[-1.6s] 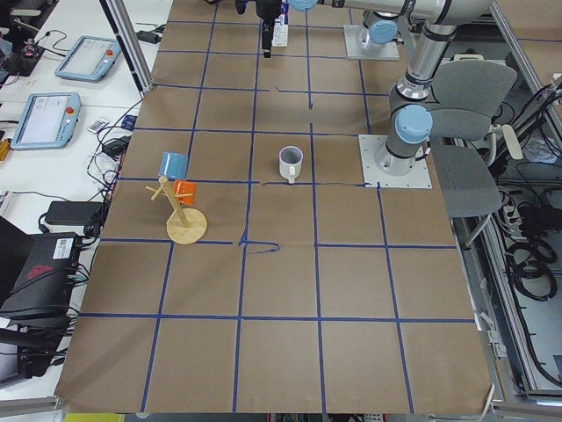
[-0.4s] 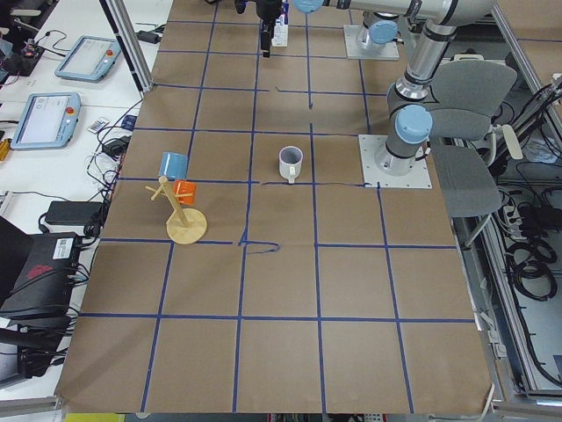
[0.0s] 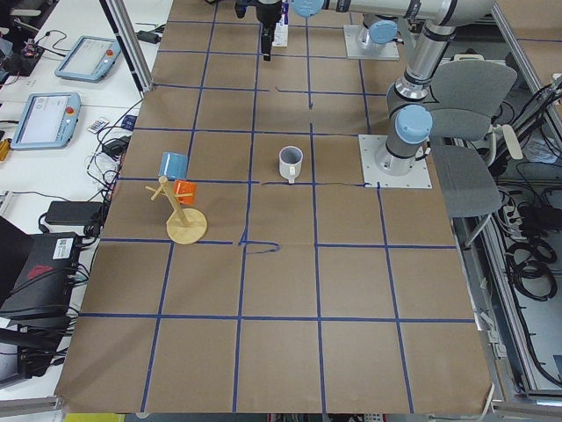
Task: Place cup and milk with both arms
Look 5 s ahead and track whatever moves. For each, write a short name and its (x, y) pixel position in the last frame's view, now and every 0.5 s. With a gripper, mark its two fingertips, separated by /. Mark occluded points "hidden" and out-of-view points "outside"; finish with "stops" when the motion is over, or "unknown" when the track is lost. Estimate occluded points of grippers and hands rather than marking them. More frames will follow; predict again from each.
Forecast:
robot's left gripper: (267, 62)/(271, 44) (270, 68)/(273, 51) (269, 70)/(272, 53) (265, 68)/(267, 50) (265, 68)/(268, 50) (267, 67)/(269, 49) (267, 67)/(269, 49) (278, 110)/(278, 92) (291, 144)/(290, 128) (291, 151)/(291, 137) (292, 149)/(292, 147)
robot's right gripper: outside outside outside outside outside outside outside outside (274, 4)/outside (277, 8)/outside (278, 12)/(277, 0)

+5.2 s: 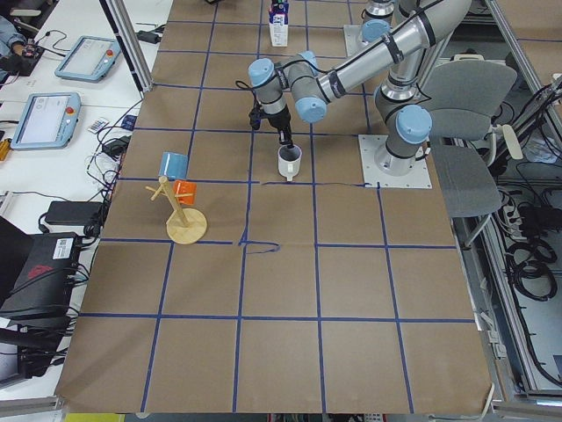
white mug: (290, 162) (284, 141) (278, 120) (278, 103) (287, 92) (294, 83) stops
blue and white milk carton: (279, 24) hidden hidden hidden hidden (270, 19) (272, 24) (274, 29) (279, 38) (285, 48) (286, 54)
robot's left gripper: (291, 148)/(291, 147) (287, 138)/(287, 138) (279, 114)/(279, 113) (281, 82)/(281, 81) (292, 73)/(292, 73) (295, 71)/(295, 71) (295, 71)/(295, 65) (283, 59)/(283, 43) (274, 58)/(275, 40) (270, 67)/(271, 48) (267, 69)/(269, 50)
robot's right gripper: (278, 12)/(277, 1) (277, 14)/(277, 7) (278, 12)/(278, 8) (277, 8)/(277, 4) (270, 1)/outside (269, 3)/outside (270, 7)/(270, 4) (273, 16)/(274, 12) (281, 31)/(281, 26) (287, 40)/(287, 35) (285, 46)/(285, 41)

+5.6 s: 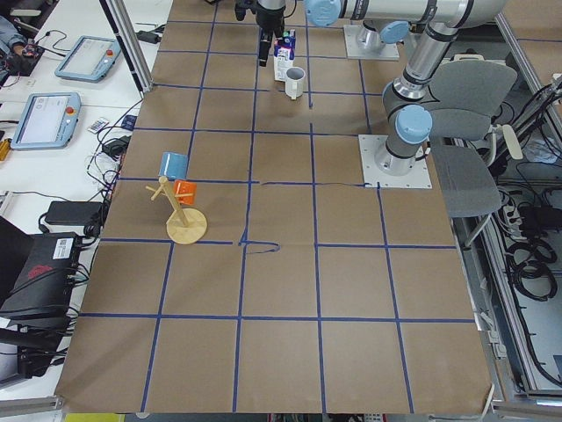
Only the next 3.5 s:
robot's right gripper: (283, 47)/(284, 42) (285, 48)/(285, 44) (285, 49)/(286, 42) (278, 37)/(278, 28) (268, 6)/outside outside outside outside

